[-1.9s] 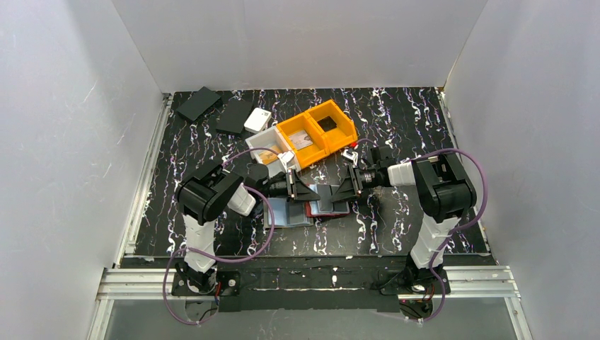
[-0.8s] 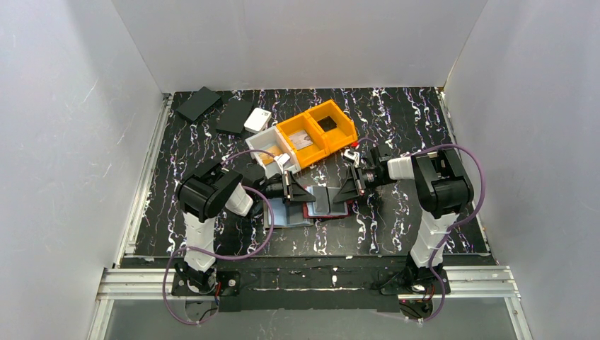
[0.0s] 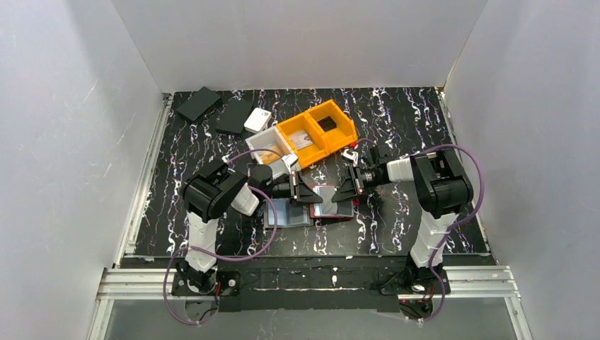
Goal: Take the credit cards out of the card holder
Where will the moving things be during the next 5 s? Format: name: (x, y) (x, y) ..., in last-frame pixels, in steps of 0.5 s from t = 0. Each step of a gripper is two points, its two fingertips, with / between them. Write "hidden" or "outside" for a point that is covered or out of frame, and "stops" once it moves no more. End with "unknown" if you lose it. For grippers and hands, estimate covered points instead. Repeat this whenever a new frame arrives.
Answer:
black credit card: (327, 200) (326, 200) (325, 199) (324, 199) (328, 186) (333, 171) (338, 156) (343, 141) (344, 137) (343, 143) (342, 149)
left gripper: (322, 199)/(320, 202) (321, 199)/(318, 202) (319, 199)/(316, 202) (317, 199)/(314, 202) (315, 200)/(312, 203) (313, 202)/(310, 205) (311, 203)/(307, 206) stops
right gripper: (331, 199)/(334, 202) (330, 199)/(333, 202) (330, 200)/(333, 203) (329, 200)/(332, 203) (333, 187)/(336, 190) (337, 170)/(340, 174) (341, 154)/(344, 159) (345, 138)/(349, 143) (346, 134)/(350, 139) (345, 140)/(349, 144) (344, 145)/(348, 150)

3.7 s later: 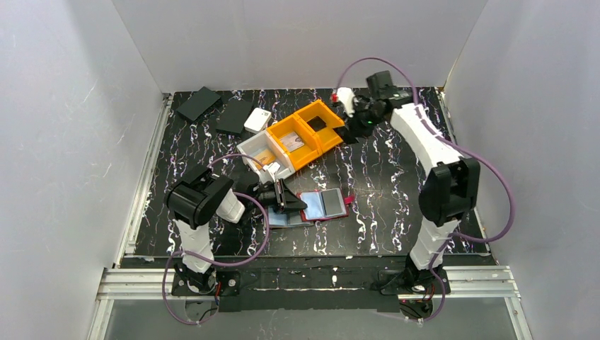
black credit card: (345, 134) (344, 140) (342, 146) (341, 151) (340, 157) (339, 162) (337, 168) (336, 174) (335, 179) (333, 185) (332, 190)
right gripper: (347, 131)/(351, 136) (346, 137)/(350, 141) (345, 142)/(349, 147) (343, 147)/(347, 152) (342, 153)/(346, 157) (341, 158)/(345, 163) (340, 163)/(344, 168) (339, 168)/(343, 173) (338, 174)/(342, 178) (337, 179)/(341, 184) (336, 184)/(340, 189)

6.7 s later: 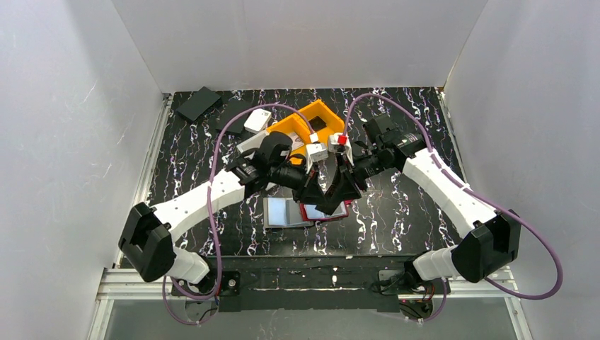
black credit card: (328, 202) (325, 190) (321, 178) (319, 171) (325, 163) (334, 151) (337, 145) (339, 145) (341, 143) hidden hidden
left gripper: (326, 199)/(320, 204) (323, 192)/(318, 196) (320, 184)/(316, 189) (313, 188)/(305, 187) (301, 202)/(292, 205) (292, 213)/(283, 219) (288, 216)/(279, 223) (287, 217)/(279, 223) (288, 216)/(279, 223) (292, 214)/(283, 221) (295, 213)/(284, 221)
right gripper: (331, 195)/(337, 200) (328, 186)/(332, 191) (324, 177)/(328, 182) (323, 169)/(327, 174) (330, 160)/(334, 165) (337, 150)/(341, 154) (340, 144)/(343, 147) (341, 144)/(345, 147) (342, 141)/(346, 145) (336, 138)/(340, 141) (328, 135)/(332, 139)

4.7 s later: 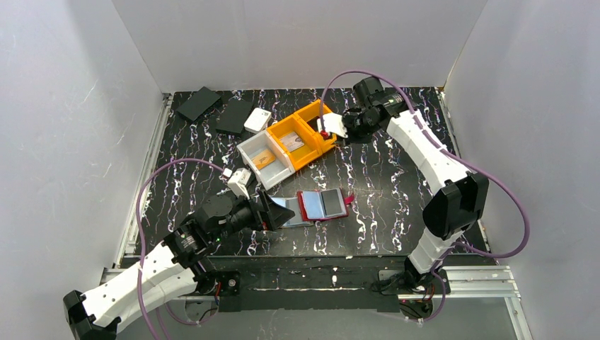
left gripper: (294, 213)/(284, 221) (295, 212)/(284, 220) (292, 205)/(280, 214) (286, 189)/(275, 198) (280, 176)/(270, 185) (283, 175)/(269, 184) (284, 175)/(268, 185) (283, 175)/(267, 186) stops
right gripper: (333, 136)/(337, 140) (325, 134)/(328, 138) (319, 133)/(323, 137) (318, 131)/(322, 135) (315, 128)/(320, 131) (315, 130)/(320, 133) (315, 135)/(320, 138) (313, 133)/(318, 136) (311, 130)/(317, 134) (309, 127)/(315, 131) (307, 124)/(313, 128)

